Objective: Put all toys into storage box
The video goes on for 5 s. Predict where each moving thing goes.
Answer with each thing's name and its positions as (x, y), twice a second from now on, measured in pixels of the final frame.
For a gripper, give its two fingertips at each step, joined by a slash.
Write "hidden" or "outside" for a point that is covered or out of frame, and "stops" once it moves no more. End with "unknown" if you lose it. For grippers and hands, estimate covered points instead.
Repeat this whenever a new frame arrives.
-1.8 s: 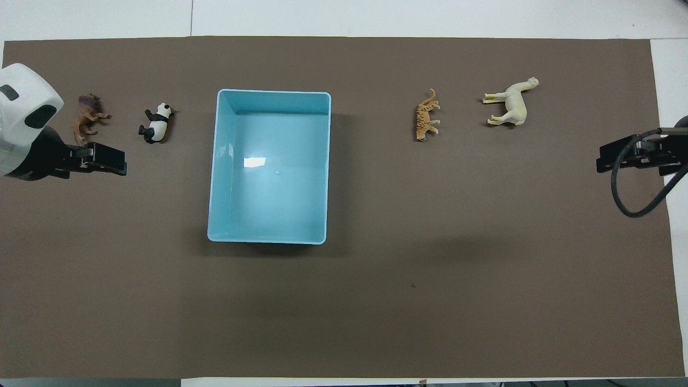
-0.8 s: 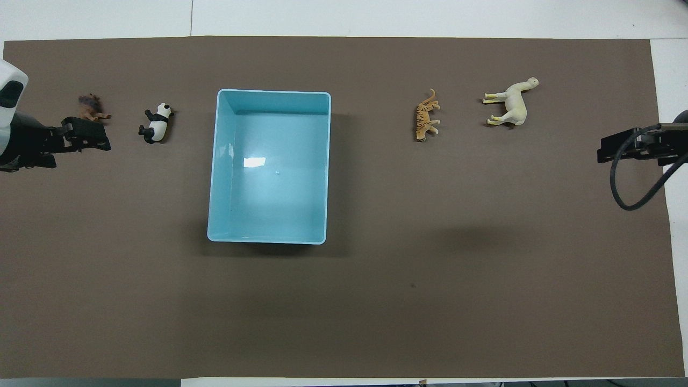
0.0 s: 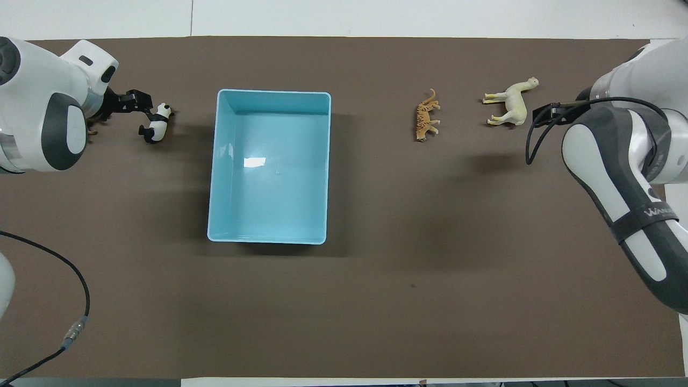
panda toy: (157, 125) (157, 125) (157, 125) (148, 115) (144, 103) (234, 144) (270, 184) (275, 197) (275, 197) hidden hidden
cream llama toy: (513, 103) (513, 103) (513, 103) (513, 103) (513, 103) (509, 99) (507, 96) (483, 84) (381, 101) (278, 145) (255, 165)
robot's left gripper: (144, 108)/(104, 115) (156, 120)/(117, 121) (170, 135)/(133, 135) (161, 133)/(140, 134) (151, 117)/(125, 123) (265, 164)/(241, 169) (209, 148)/(162, 155) (89, 121)/(40, 122) (90, 106)/(48, 109) (98, 109)/(57, 112) (101, 108)/(61, 111)
robot's right gripper: (580, 122)/(537, 123) (555, 116)/(515, 120) (538, 105)/(500, 113) (535, 102)/(498, 109) (532, 101)/(495, 110) (520, 105)/(495, 112) (517, 102)/(499, 107) (515, 82)/(494, 87) (400, 103)/(376, 104) (294, 146)/(271, 148) (287, 165)/(255, 165)

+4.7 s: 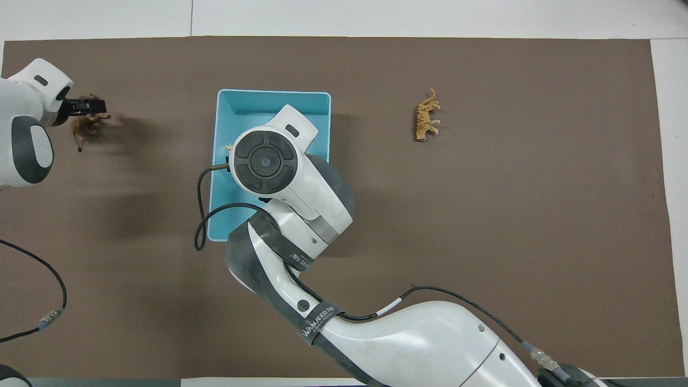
brown lion toy: (89, 117) (89, 117) (89, 117) (82, 116) (78, 112) (179, 130) (246, 165) (266, 182) (268, 187) stops
robot's left gripper: (97, 107)/(57, 110) (105, 112)/(65, 113) (105, 109)/(75, 110) (103, 108)/(74, 111) (103, 100)/(72, 107) (194, 102)/(162, 120) (275, 152)/(249, 169) (225, 140)/(183, 165) (116, 167)/(61, 180) (124, 175)/(69, 186) (120, 177)/(65, 185)
robot's right gripper: (279, 160)/(257, 162) (301, 166)/(259, 164) (407, 100)/(362, 94) (453, 118)/(413, 112) (456, 128)/(419, 123) (460, 120)/(423, 118) (454, 118)/(417, 119) (444, 122)/(415, 123) (431, 122)/(420, 122) (417, 95)/(405, 95) (298, 134)/(284, 134)

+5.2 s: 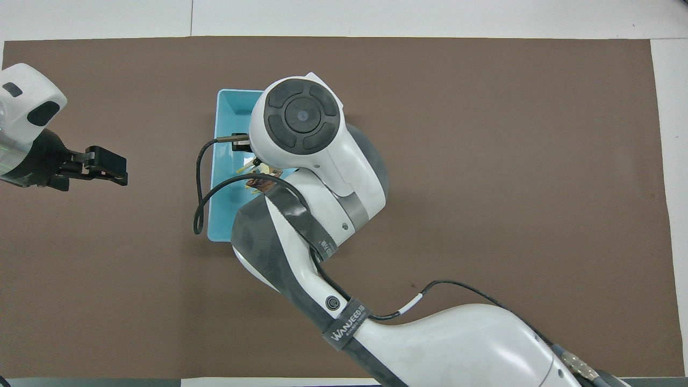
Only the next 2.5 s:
robot's right gripper: (279, 147)/(265, 147) (277, 166)/(251, 164) (342, 122)/(295, 114) (527, 71)/(478, 76) (618, 96)/(565, 101) (649, 150)/(594, 154)

